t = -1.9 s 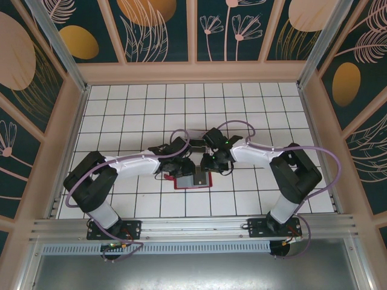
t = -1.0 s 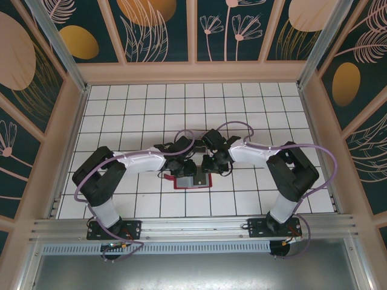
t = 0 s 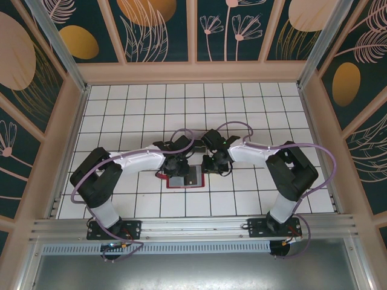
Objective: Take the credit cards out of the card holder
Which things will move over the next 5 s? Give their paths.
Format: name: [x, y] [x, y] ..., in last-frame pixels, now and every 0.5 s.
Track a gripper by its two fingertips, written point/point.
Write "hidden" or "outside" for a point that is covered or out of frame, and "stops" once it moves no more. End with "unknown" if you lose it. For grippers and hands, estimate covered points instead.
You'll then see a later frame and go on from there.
black credit card: [190, 175] [190, 175] [190, 175] [190, 175] [190, 175] [190, 175] [190, 175] [190, 174] [185, 174] [181, 173] [180, 163]
robot's left gripper: [182, 174]/[187, 173] [183, 169]/[188, 169] [187, 170]/[191, 169] [186, 171]/[190, 170] [185, 173]/[190, 171] [186, 174]/[190, 172] [186, 174]/[189, 173] [186, 172]/[187, 171] [184, 171]/[184, 171] [180, 169]/[180, 169] [183, 157]/[183, 157]
robot's right gripper: [204, 170]/[210, 170] [201, 168]/[206, 168] [196, 170]/[201, 170] [196, 171]/[201, 171] [196, 171]/[201, 171] [196, 171]/[201, 171] [196, 171]/[201, 171] [196, 171]/[201, 171] [196, 171]/[201, 171] [196, 171]/[201, 171] [200, 162]/[204, 163]

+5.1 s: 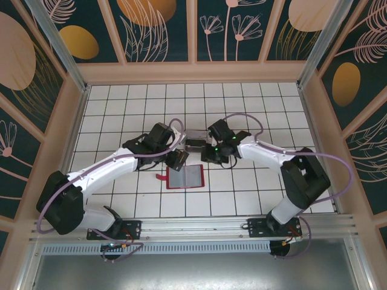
black credit card: [180, 160] [187, 151] [194, 143] [195, 143] stops
robot's left gripper: [183, 156]/[183, 156] [193, 141]/[193, 141] [198, 140]/[198, 140] [202, 138]/[202, 138] [203, 143]/[203, 143] [207, 141]/[207, 141] [206, 132]/[206, 136] [198, 111]/[201, 115] [193, 123]/[197, 124] [195, 159]/[198, 158] [203, 172]/[206, 171]
robot's right gripper: [203, 157]/[207, 158] [219, 147]/[223, 148] [221, 149]/[225, 150] [223, 151]/[226, 152] [223, 151]/[227, 151] [223, 151]/[227, 152] [224, 150]/[227, 151] [222, 151]/[226, 152] [216, 154]/[220, 155] stops

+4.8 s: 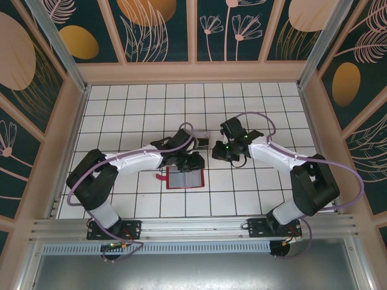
robot's left gripper: [203, 168]/[206, 168] [202, 177]/[205, 176] [201, 178]/[204, 177] [198, 178]/[201, 177] [197, 177]/[201, 176] [196, 177]/[200, 176] [191, 177]/[195, 176] [188, 177]/[195, 176] [184, 175]/[192, 176] [177, 174]/[186, 175] [171, 173]/[179, 175]

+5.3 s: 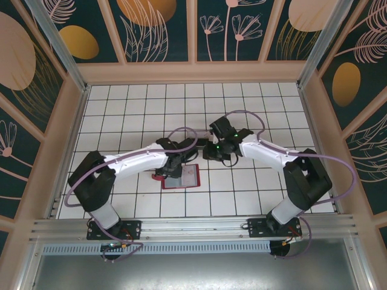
robot's left gripper: [166, 173]/[174, 173] [174, 168]/[179, 167] [178, 170]/[182, 168] [179, 173]/[184, 172] [180, 175]/[185, 174] [181, 175]/[185, 175] [177, 175]/[181, 175] [180, 174]/[183, 174] stops
robot's right gripper: [205, 154]/[208, 155] [196, 163]/[200, 163] [191, 168]/[194, 168] [191, 170]/[194, 170] [192, 170]/[194, 170] [191, 170]/[195, 170] [192, 170]/[195, 170] [192, 170]/[195, 170] [193, 170]/[195, 170] [193, 170]/[197, 170] [196, 172]/[199, 172]

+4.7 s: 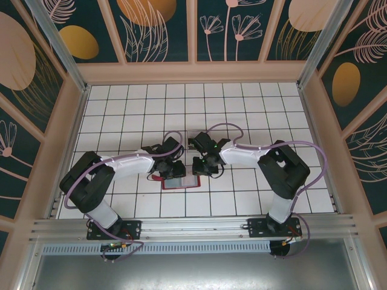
pale pink credit card: [189, 176] [186, 176] [185, 175] [184, 175] [184, 175] [184, 176] [184, 176] [184, 176] [184, 176] [181, 175] [182, 165]
robot's left gripper: [181, 176]/[185, 175] [179, 175]/[183, 175] [173, 175]/[177, 175] [177, 171]/[181, 170] [180, 174]/[184, 173] [180, 174]/[184, 173] [181, 175]/[185, 174] [182, 175]/[184, 174] [182, 174]/[183, 173] [179, 173]/[179, 173] [175, 170]/[175, 170]

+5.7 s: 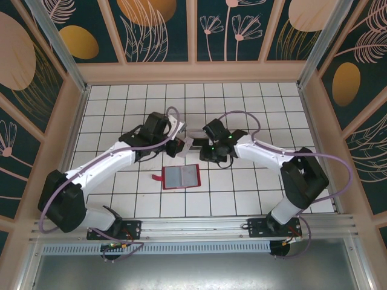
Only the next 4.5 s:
pale pink credit card: [184, 147] [192, 134] [196, 127] [197, 128] [198, 132] stops
robot's left gripper: [186, 144]/[186, 145] [193, 130]/[193, 131] [198, 127]/[198, 127] [201, 129]/[201, 129] [201, 133]/[201, 133] [202, 126]/[203, 131] [201, 109]/[203, 113] [192, 116]/[197, 118] [193, 140]/[197, 140] [195, 170]/[199, 169]
robot's right gripper: [202, 156]/[206, 156] [218, 151]/[222, 152] [221, 155]/[226, 156] [223, 154]/[227, 155] [223, 156]/[227, 157] [224, 158]/[228, 158] [223, 158]/[228, 158] [222, 158]/[226, 159] [216, 159]/[220, 160] [214, 159]/[218, 159]

